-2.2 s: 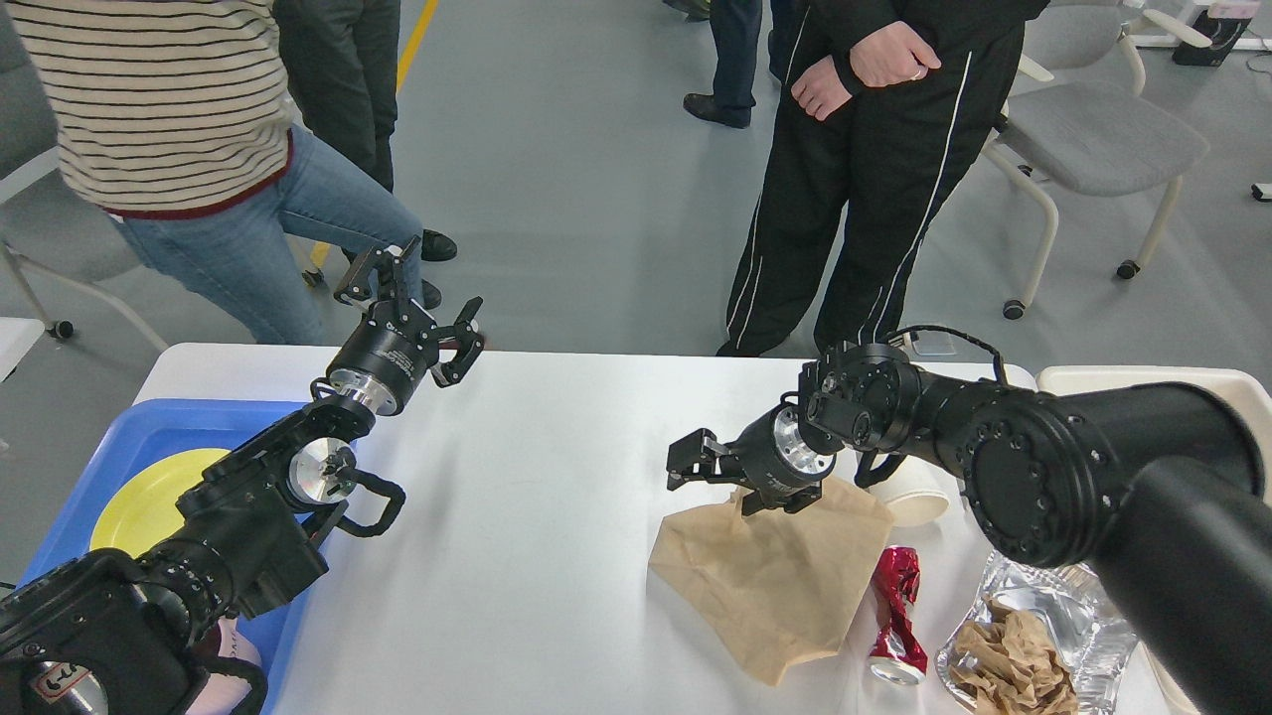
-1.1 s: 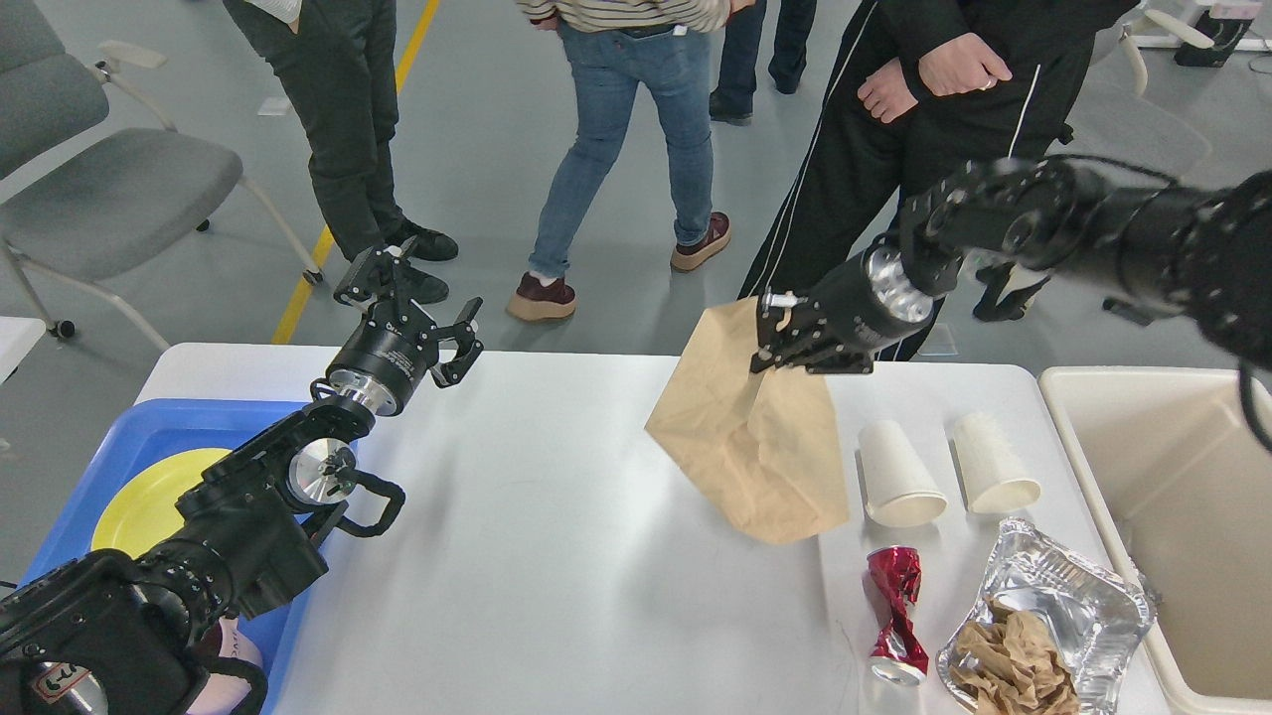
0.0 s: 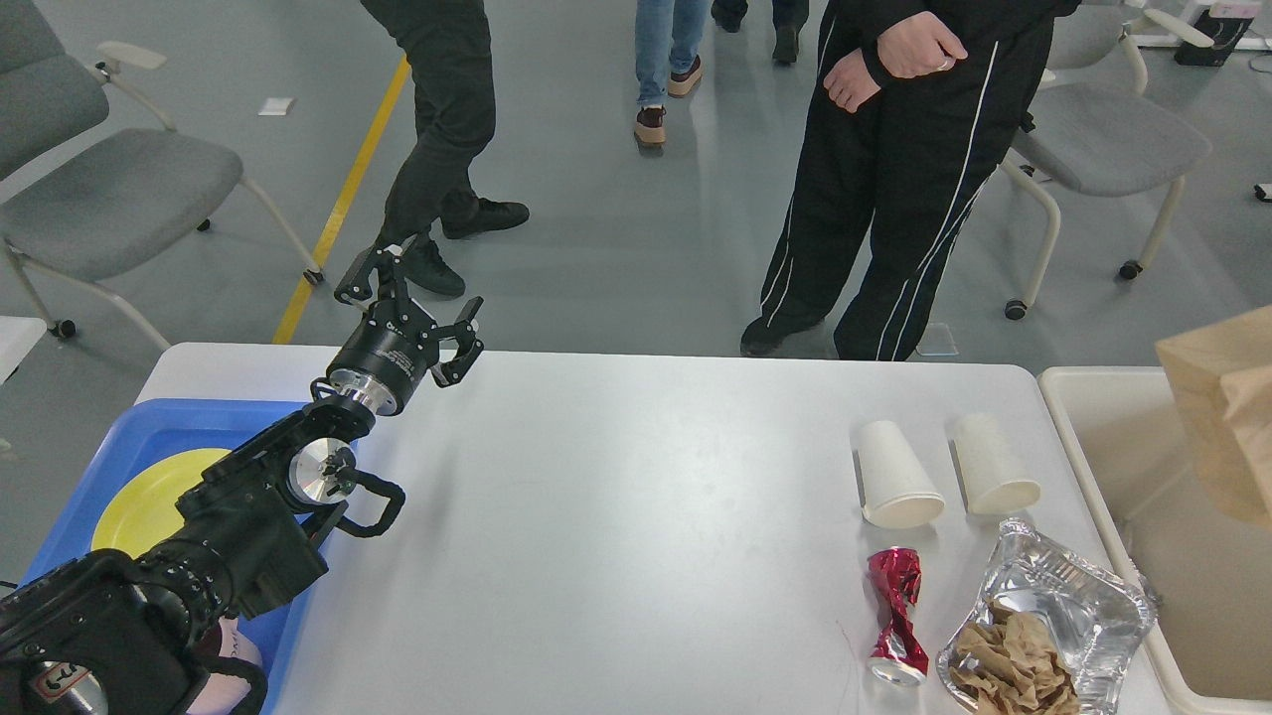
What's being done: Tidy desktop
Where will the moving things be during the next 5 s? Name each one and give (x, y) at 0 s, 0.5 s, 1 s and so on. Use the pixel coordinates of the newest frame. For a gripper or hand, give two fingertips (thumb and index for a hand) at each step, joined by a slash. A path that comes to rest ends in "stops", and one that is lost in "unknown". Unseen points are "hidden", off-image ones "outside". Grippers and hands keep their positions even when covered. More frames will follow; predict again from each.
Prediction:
brown paper bag: (1256, 413) (1217, 579) (1172, 598) (1161, 614) stops
white paper cup: (896, 475) (892, 475) (892, 475) (892, 475) (892, 475) (892, 475) (890, 476) (881, 478) (913, 365) (962, 209) (1123, 286)
hand on the left: (874, 87)/(853, 113) (882, 81)/(862, 105) (875, 79)/(855, 103) (861, 75)/(841, 98) (847, 67)/(830, 91) (845, 65)/(830, 89) (853, 75)/(835, 99) (860, 79)/(840, 103) (853, 79)/(834, 102) (847, 78)/(829, 101) (828, 69)/(809, 93)
hand on the right: (966, 52)/(950, 67) (972, 44)/(956, 60) (963, 45)/(948, 60) (946, 44)/(932, 60) (912, 43)/(900, 59) (907, 43)/(894, 59) (930, 46)/(916, 62) (943, 48)/(929, 62) (935, 46)/(922, 61) (929, 44)/(915, 60) (910, 35)/(896, 49)
robot's right gripper: outside (1240, 440)/outside (1105, 330)/(1171, 378) (909, 289)/(992, 308) (831, 258)/(928, 274) (833, 429)/(910, 424) (848, 483)/(919, 467) (876, 486)/(885, 484) (904, 407)/(904, 407) (965, 211)/(965, 211) (1132, 301)/(1132, 301)

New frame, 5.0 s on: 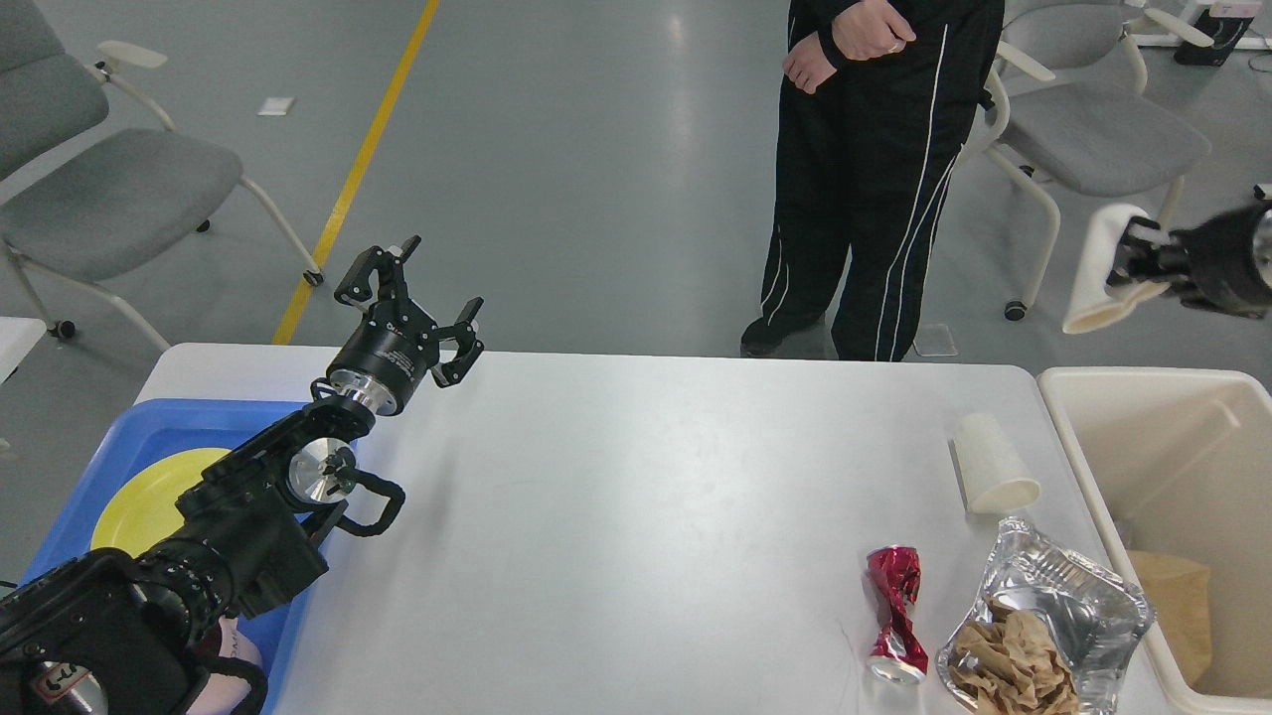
white paper cup: (1111, 268) (1230, 451) (1133, 526) (1111, 540) (1111, 540) (1111, 540) hidden hidden hidden (1111, 540) (1111, 540)
white paper cup: (992, 465) (992, 465) (992, 465) (992, 465) (992, 465) (992, 465) (992, 465) (992, 465) (990, 458) (995, 385) (1048, 232)
hand on the left: (831, 69)/(811, 93) (803, 63)/(786, 85) (728, 68)/(717, 89) (655, 84)/(649, 102) (514, 66)/(508, 86) (471, 62)/(460, 83) (504, 79)/(494, 100) (563, 103)/(551, 126) (594, 123)/(580, 147) (513, 118)/(497, 142) (481, 98)/(468, 122)
hand on the right: (914, 36)/(900, 50) (871, 29)/(858, 44) (778, 41)/(761, 56) (699, 59)/(680, 71) (568, 39)/(553, 53) (533, 23)/(519, 38) (571, 28)/(559, 44) (637, 41)/(622, 59) (672, 52)/(656, 70) (590, 54)/(574, 72) (552, 33)/(537, 51)
robot's right gripper: (1110, 279)/(1110, 279) (1213, 447)/outside (1183, 479)/(1269, 522) (1069, 351)/(1152, 380) (928, 292)/(1022, 313) (945, 387)/(1031, 395) (971, 446)/(1050, 443) (978, 467)/(1021, 464) (992, 462)/(992, 462) (1011, 345)/(1011, 345) (1055, 240)/(1055, 240)

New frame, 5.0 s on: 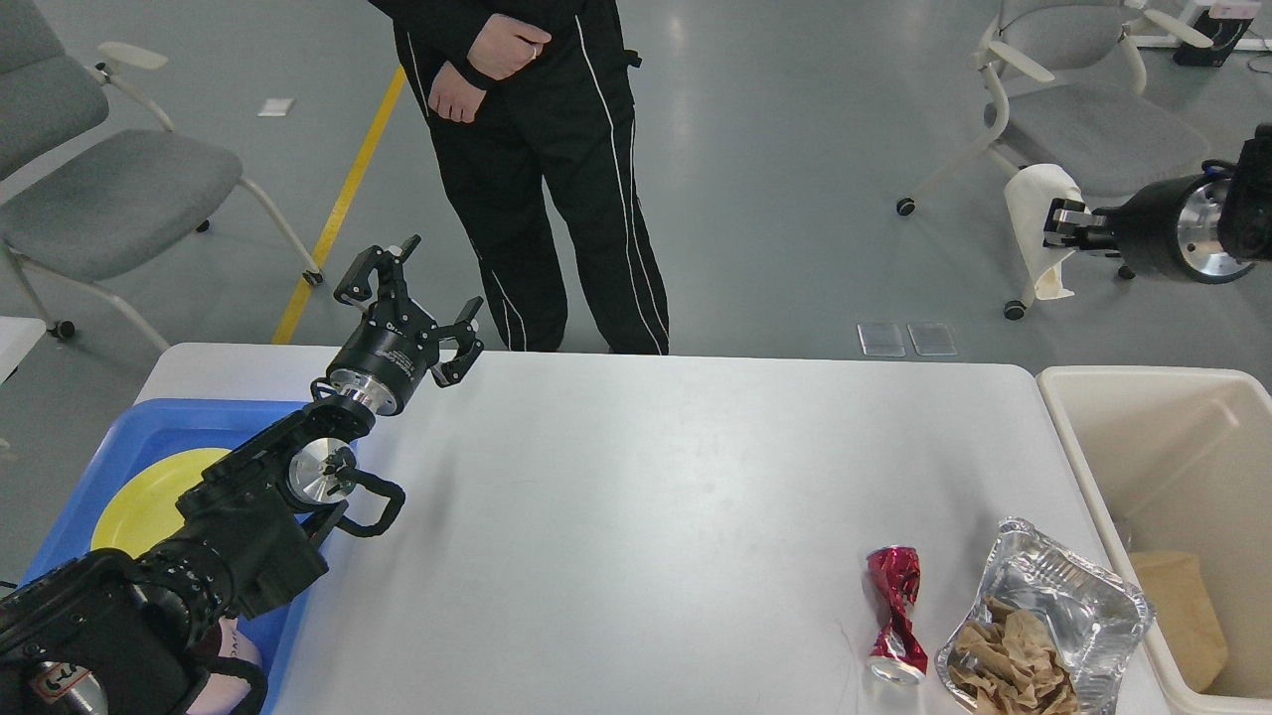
white paper cup: (1043, 230) (1097, 358) (1140, 522) (1205, 678) (1208, 684) stops
robot's right gripper: (1050, 238)/(1050, 238) (1182, 408)/(1182, 408) (1161, 498)/(1251, 530) (1066, 434)/(1145, 462) (888, 375)/(968, 389) (889, 407)/(978, 418) (1069, 559)/(1163, 589) (1104, 628)/(1197, 670) (1114, 641)/(1202, 682) (1125, 640)/(1126, 641) (1101, 621)/(1101, 621)

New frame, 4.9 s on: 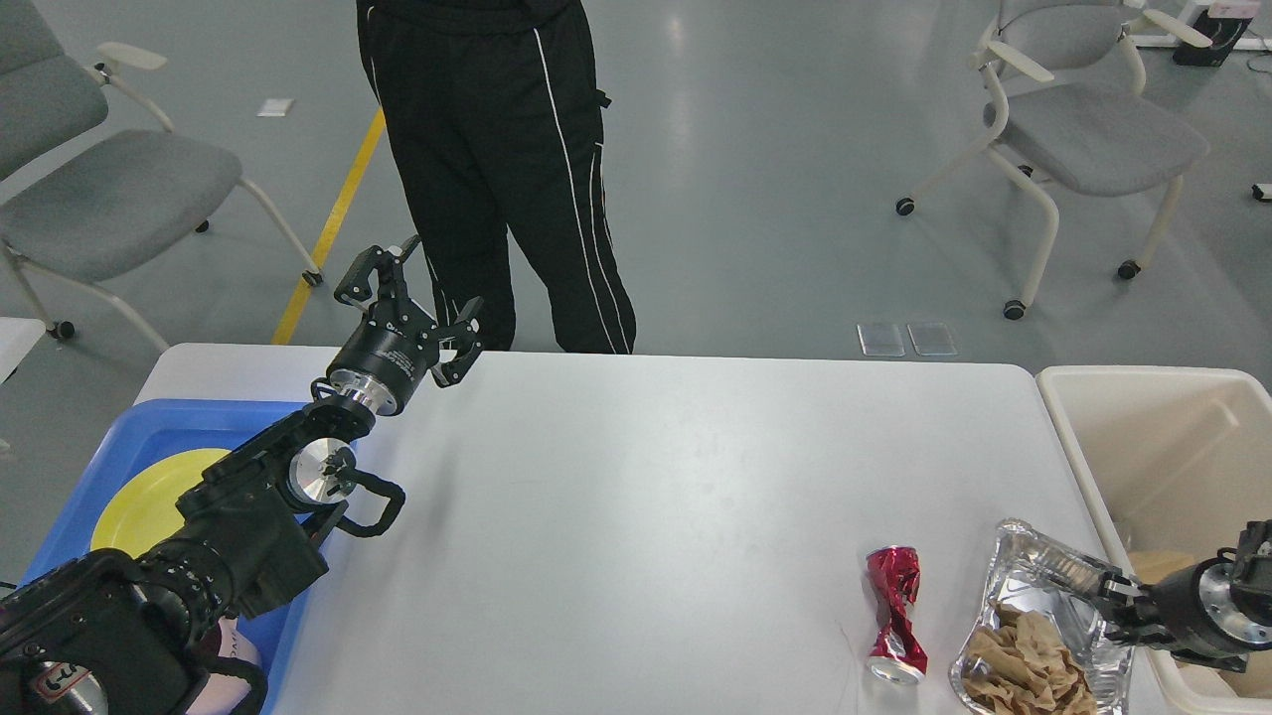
aluminium foil tray: (1047, 632) (1025, 502) (1046, 368) (1118, 315) (1220, 458) (1258, 511) (1192, 524) stops
crumpled brown paper: (1026, 667) (1010, 539) (1030, 408) (1092, 358) (1195, 490) (1192, 616) (1212, 657) stops
robot's right gripper: (1115, 641)/(1115, 641) (1086, 489)/(1086, 489) (1056, 257)/(1056, 257) (1218, 313)/(1218, 313) outside outside (984, 296)/(1053, 329) (842, 293)/(920, 321) (820, 377)/(911, 386) (862, 555)/(948, 561) (875, 605)/(957, 616)

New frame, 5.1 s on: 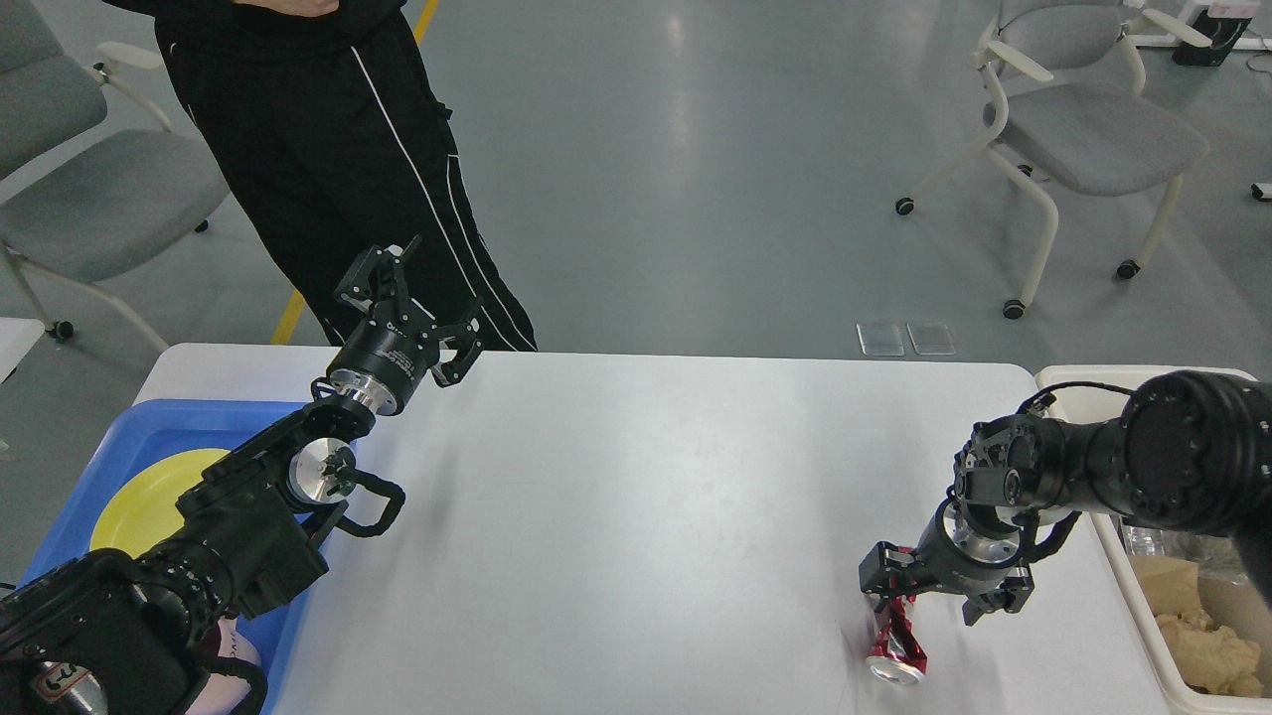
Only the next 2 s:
crushed red can: (896, 614) (930, 633) (969, 465) (1082, 378) (1208, 396)
robot's right gripper: (877, 609)/(958, 620) (926, 621)/(926, 621) (955, 453)/(955, 453) (1037, 243)/(1037, 243) (1207, 324)/(1265, 370)

